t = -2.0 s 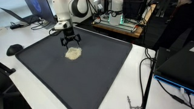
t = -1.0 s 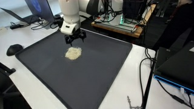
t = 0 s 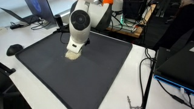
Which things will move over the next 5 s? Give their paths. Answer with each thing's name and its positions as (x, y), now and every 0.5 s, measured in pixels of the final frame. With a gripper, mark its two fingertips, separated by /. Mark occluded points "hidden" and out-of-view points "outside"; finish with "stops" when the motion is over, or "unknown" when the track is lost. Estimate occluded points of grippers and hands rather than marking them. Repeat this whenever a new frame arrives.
gripper: (73, 49)/(84, 45) (70, 54)/(81, 51) (62, 55)/(75, 52) (59, 54)/(71, 51) (60, 54)/(71, 49) (62, 51)/(71, 46) (63, 51)/(71, 45) (61, 52)/(69, 47) (61, 53)/(70, 49) (66, 48)/(74, 44) (69, 43)/(77, 40)

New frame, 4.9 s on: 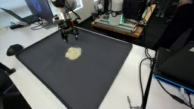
gripper: (69, 44)/(77, 41) (71, 41)/(79, 39) (76, 40)/(85, 39) (78, 39)/(88, 39) (77, 38)/(87, 38) (75, 36)/(85, 38) (78, 31)/(89, 34) (83, 28)/(95, 30) (77, 25)/(87, 26) (77, 31)/(86, 31) (75, 38)/(84, 39)

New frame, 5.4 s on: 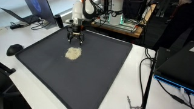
gripper: (71, 44)/(80, 46) (69, 46)/(79, 48) (68, 45)/(78, 46) (68, 42)/(78, 44) (68, 41)/(79, 43) (70, 40)/(81, 40) (73, 36)/(84, 36) (73, 31)/(85, 32) (73, 30)/(85, 32) (74, 36)/(85, 38) (77, 44)/(87, 45)

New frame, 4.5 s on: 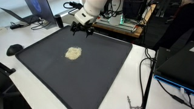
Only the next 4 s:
gripper: (73, 35)/(85, 37) (77, 44)/(87, 45) (76, 42)/(87, 44) (80, 43)/(91, 44) (79, 45)/(89, 45) (75, 49)/(86, 48) (71, 52)/(84, 50) (73, 47)/(86, 46) (84, 38)/(96, 39)

